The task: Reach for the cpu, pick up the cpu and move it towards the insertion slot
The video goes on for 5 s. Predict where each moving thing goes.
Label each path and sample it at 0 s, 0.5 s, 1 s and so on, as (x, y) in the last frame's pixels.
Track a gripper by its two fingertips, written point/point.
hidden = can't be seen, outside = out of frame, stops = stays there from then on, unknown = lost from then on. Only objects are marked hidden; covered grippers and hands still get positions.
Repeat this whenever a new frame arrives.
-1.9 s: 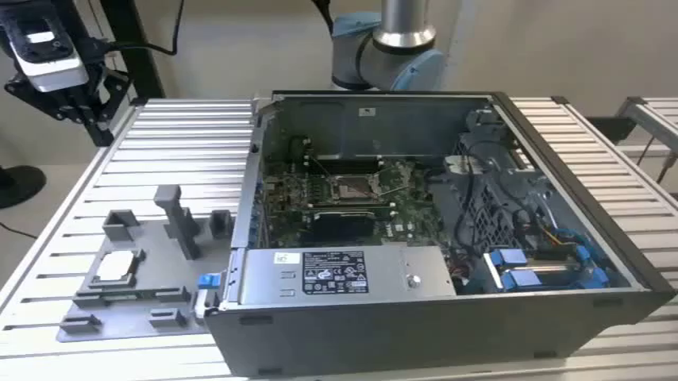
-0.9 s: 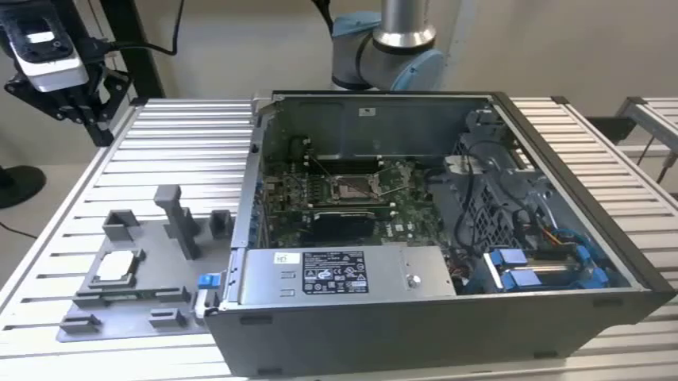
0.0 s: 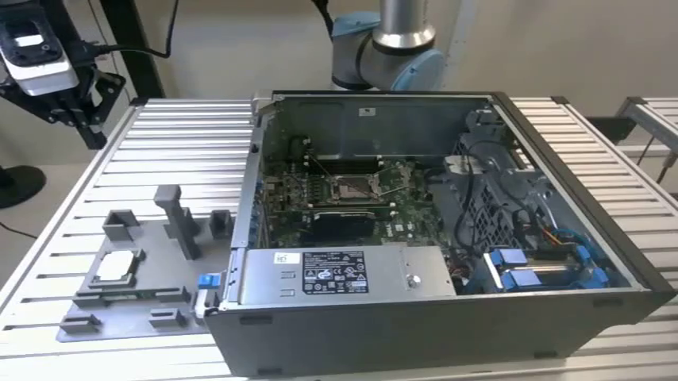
gripper: (92, 141)/(92, 141) (80, 151)/(80, 151) (76, 159)/(76, 159) (75, 163)/(75, 163) (75, 163)/(75, 163) (109, 156)/(31, 155) (109, 156)/(31, 156) (109, 156)/(31, 156) (110, 157)/(32, 157) (111, 161)/(34, 161) (111, 167)/(35, 167)

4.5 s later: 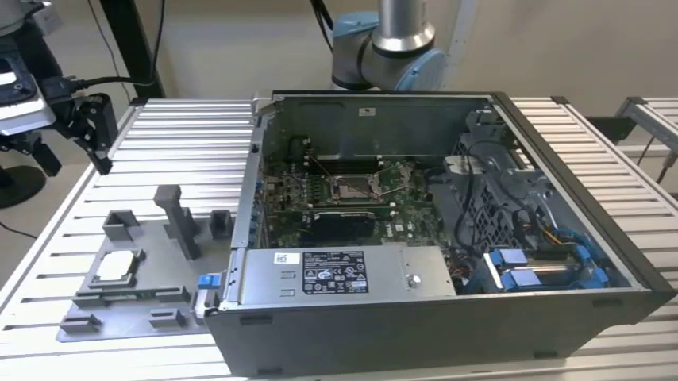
gripper: (111, 161)/(34, 161) (111, 167)/(35, 167) (113, 172)/(38, 173) (115, 179)/(41, 180) (116, 186)/(42, 188) (117, 194)/(44, 196) (117, 201)/(45, 203) (119, 206)/(47, 208) (120, 210)/(49, 212) (121, 213)/(51, 215) (123, 216)/(53, 218)

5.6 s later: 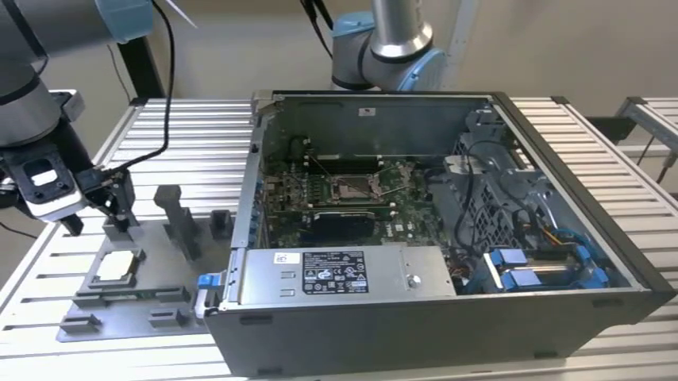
gripper: (125, 220)/(56, 223) (126, 224)/(58, 228) (127, 229)/(59, 233) (127, 236)/(59, 239) (127, 242)/(60, 246) (128, 246)/(61, 250) (129, 249)/(63, 253) (130, 251)/(65, 256) stops

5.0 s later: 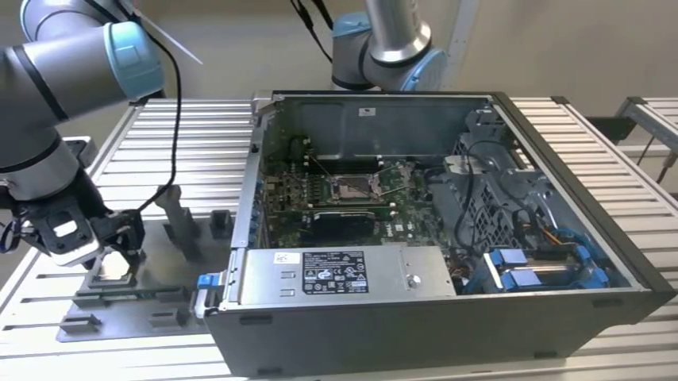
gripper: (133, 254)/(68, 258) (134, 254)/(69, 259) (134, 255)/(70, 259) (134, 256)/(70, 260) (135, 256)/(71, 260) (135, 256)/(71, 261) (135, 256)/(71, 261) (135, 257)/(71, 261) (107, 263)/(107, 263) stops

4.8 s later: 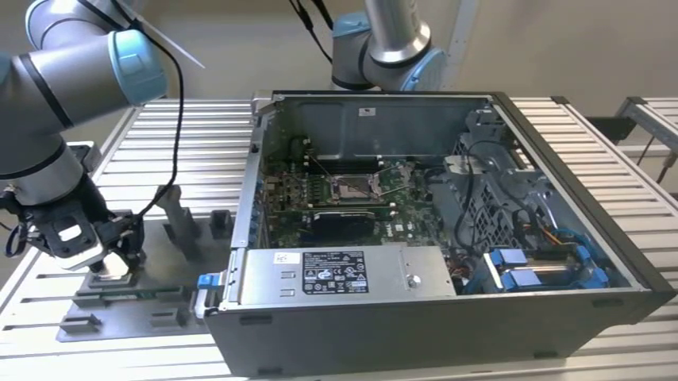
silver square CPU: (115, 265) (113, 261) (110, 257) (107, 253) (104, 249) (101, 245) (97, 241) (94, 236) (90, 232) (87, 227) (83, 222)
gripper: (107, 263)/(107, 263) (106, 261)/(106, 261) (103, 257)/(103, 257) (100, 252)/(100, 252) (97, 248)/(97, 248) (94, 244)/(94, 244) (92, 240)/(92, 240) (89, 236)/(89, 236) (86, 231)/(86, 231) (83, 226)/(83, 226) (79, 221)/(79, 221)

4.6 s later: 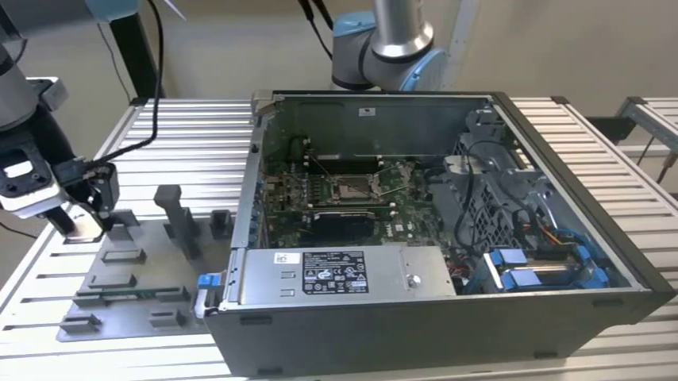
silver square CPU: (86, 226) (82, 221) (78, 216) (73, 210) (68, 204) (63, 198) (58, 192) (53, 186) (47, 179) (42, 173) (36, 167)
gripper: (82, 225)/(82, 225) (79, 220)/(79, 220) (75, 215)/(75, 215) (71, 209)/(71, 209) (67, 203)/(67, 203) (63, 197)/(63, 197) (59, 190)/(59, 190) (55, 184)/(55, 184) (50, 177)/(50, 177) (45, 169)/(45, 169) (39, 161)/(39, 161)

